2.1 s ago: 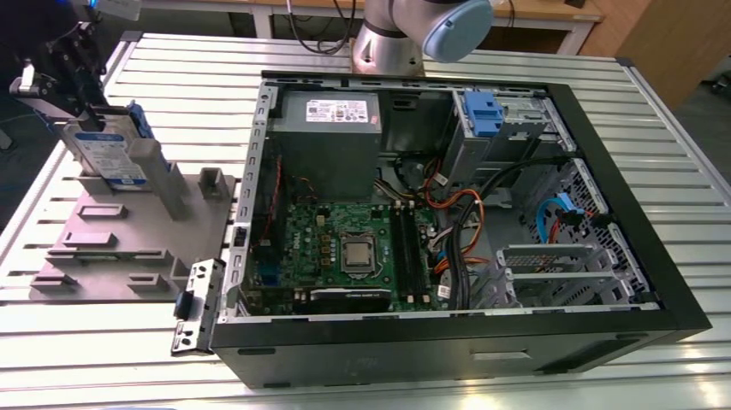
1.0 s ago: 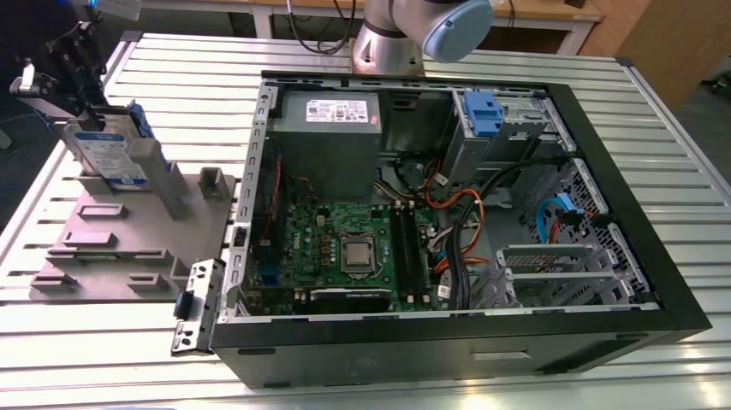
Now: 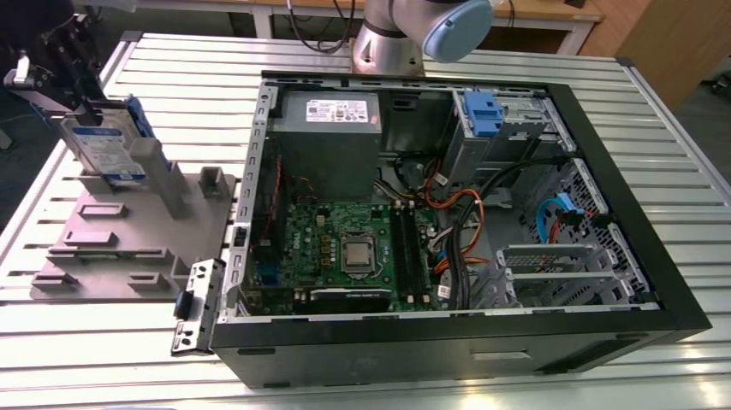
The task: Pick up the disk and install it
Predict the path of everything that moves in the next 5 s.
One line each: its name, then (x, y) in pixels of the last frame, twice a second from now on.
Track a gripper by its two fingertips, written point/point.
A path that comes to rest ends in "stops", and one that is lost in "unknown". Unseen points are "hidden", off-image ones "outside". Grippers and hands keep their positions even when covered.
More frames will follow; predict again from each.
hard disk in blue caddy: (111, 143) (110, 143) (109, 141) (107, 138) (105, 136) (103, 133) (101, 130) stops
black robot gripper: (90, 123)/(95, 116) (90, 122)/(94, 115) (88, 121)/(93, 114) (86, 117)/(91, 110) (85, 114)/(89, 107) (82, 111)/(87, 104) (80, 107)/(84, 101) stops

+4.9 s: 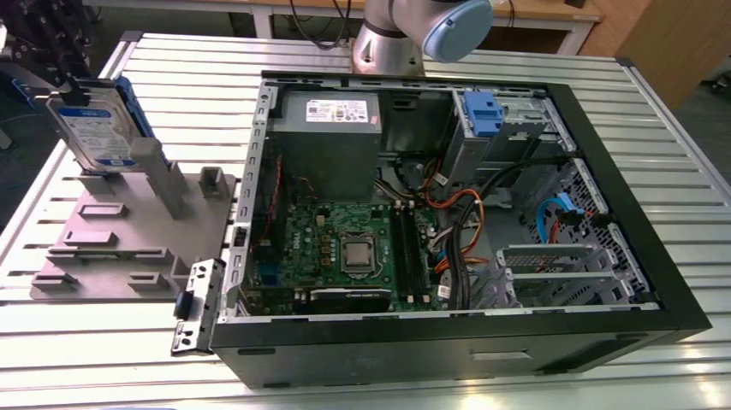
hard disk in blue caddy: (99, 126) (97, 124) (96, 121) (94, 118) (94, 118) (93, 117) (91, 115) stops
black robot gripper: (78, 104)/(82, 97) (75, 101)/(80, 94) (73, 98)/(78, 91) (71, 95)/(75, 88) (71, 95)/(75, 88) (70, 93)/(74, 86) (67, 90)/(72, 83) stops

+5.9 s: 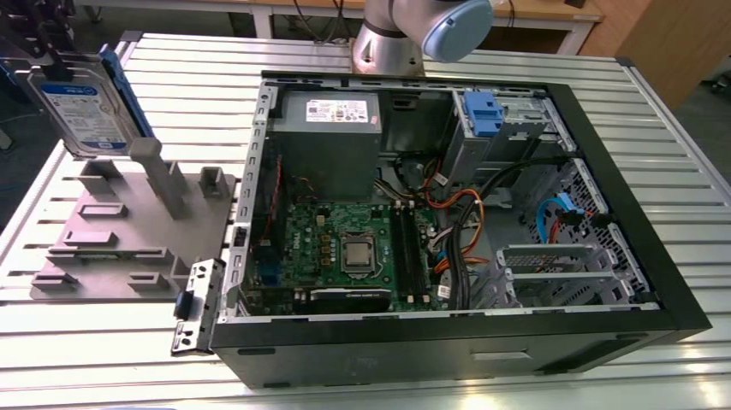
hard disk in blue caddy: (86, 106) (82, 101) (79, 96) (78, 94) (77, 93) (75, 90) (71, 84) (66, 75) (61, 66) (56, 57) (52, 47)
black robot gripper: (59, 79)/(64, 72) (55, 73)/(60, 66) (51, 68)/(57, 61) (50, 66)/(55, 59) (49, 64)/(54, 57) (46, 60)/(51, 53) (40, 52)/(46, 45) (34, 41)/(39, 34) (27, 30)/(32, 24) (20, 19)/(26, 13) (15, 10)/(21, 3)

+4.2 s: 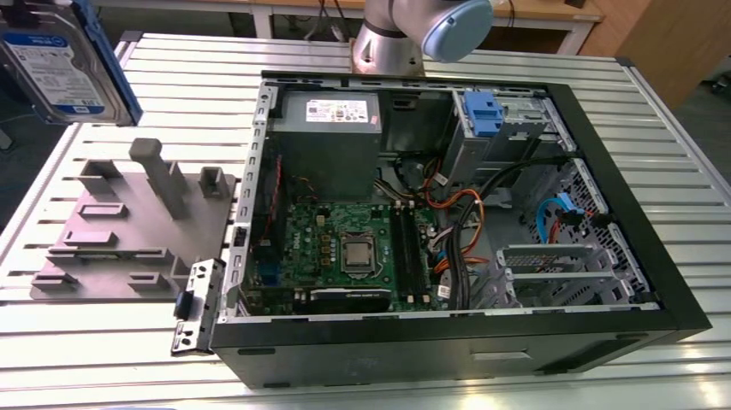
hard disk in blue caddy: (59, 63) (55, 53) (50, 44) (45, 35) (40, 25) (35, 17) (30, 9) (25, 2) stops

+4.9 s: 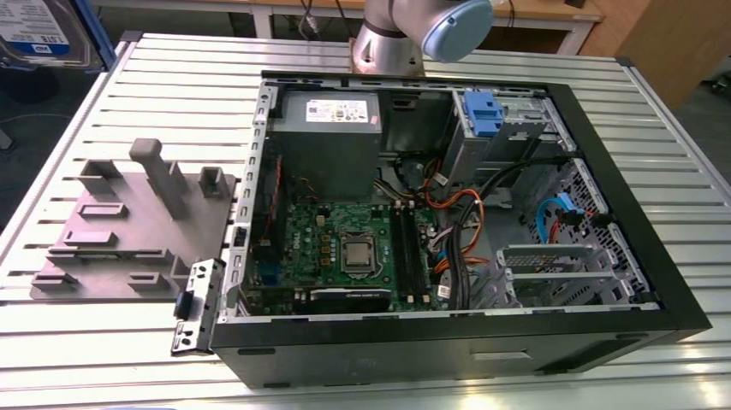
hard disk in blue caddy: (22, 0) (28, 0) (34, 0) (40, 0) (47, 0) stops

